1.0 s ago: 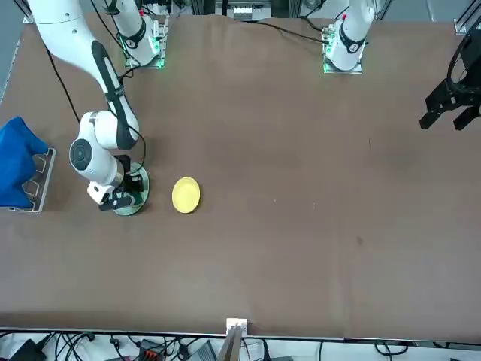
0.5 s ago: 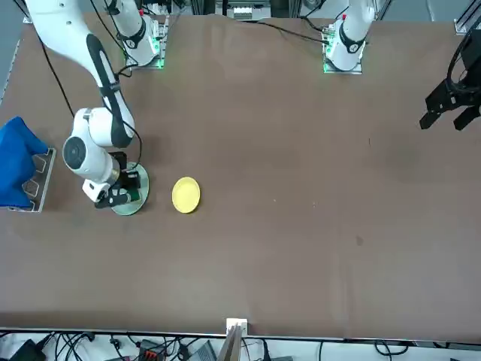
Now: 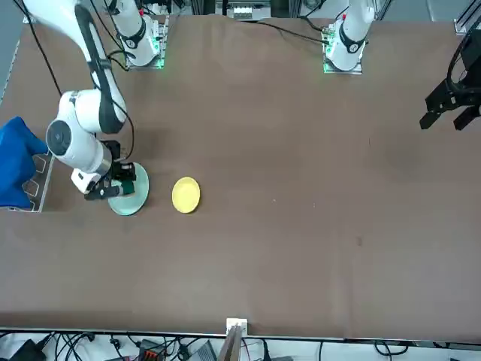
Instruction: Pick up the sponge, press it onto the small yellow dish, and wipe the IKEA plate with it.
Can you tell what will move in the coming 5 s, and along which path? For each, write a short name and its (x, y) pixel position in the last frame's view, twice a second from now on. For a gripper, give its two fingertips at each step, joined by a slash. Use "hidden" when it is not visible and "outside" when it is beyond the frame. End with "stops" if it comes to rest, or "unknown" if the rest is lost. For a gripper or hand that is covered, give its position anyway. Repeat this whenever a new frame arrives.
green and yellow sponge: (128, 180) (148, 162) (174, 150) (186, 143) (187, 142) (187, 143) stops
left gripper: (135, 178)/(120, 178) (155, 159)/(141, 159) (182, 146)/(168, 146) (195, 140)/(180, 140) (195, 140)/(181, 140) (197, 141)/(180, 141) (199, 141)/(178, 141) (198, 143)/(177, 141) (189, 138)/(166, 136) (150, 133)/(124, 131) (105, 137)/(76, 135)

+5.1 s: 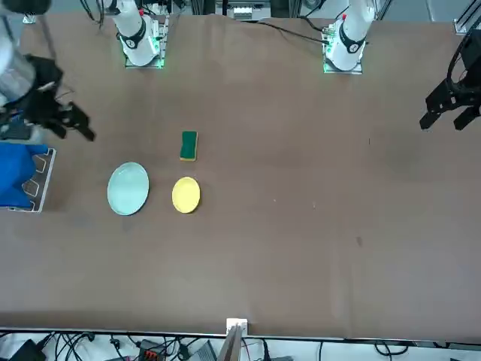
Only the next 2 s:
left gripper: (93, 140)/(63, 138) (73, 142)/(41, 138) (69, 140)/(37, 136) (73, 138)/(41, 135) (74, 138)/(43, 135)

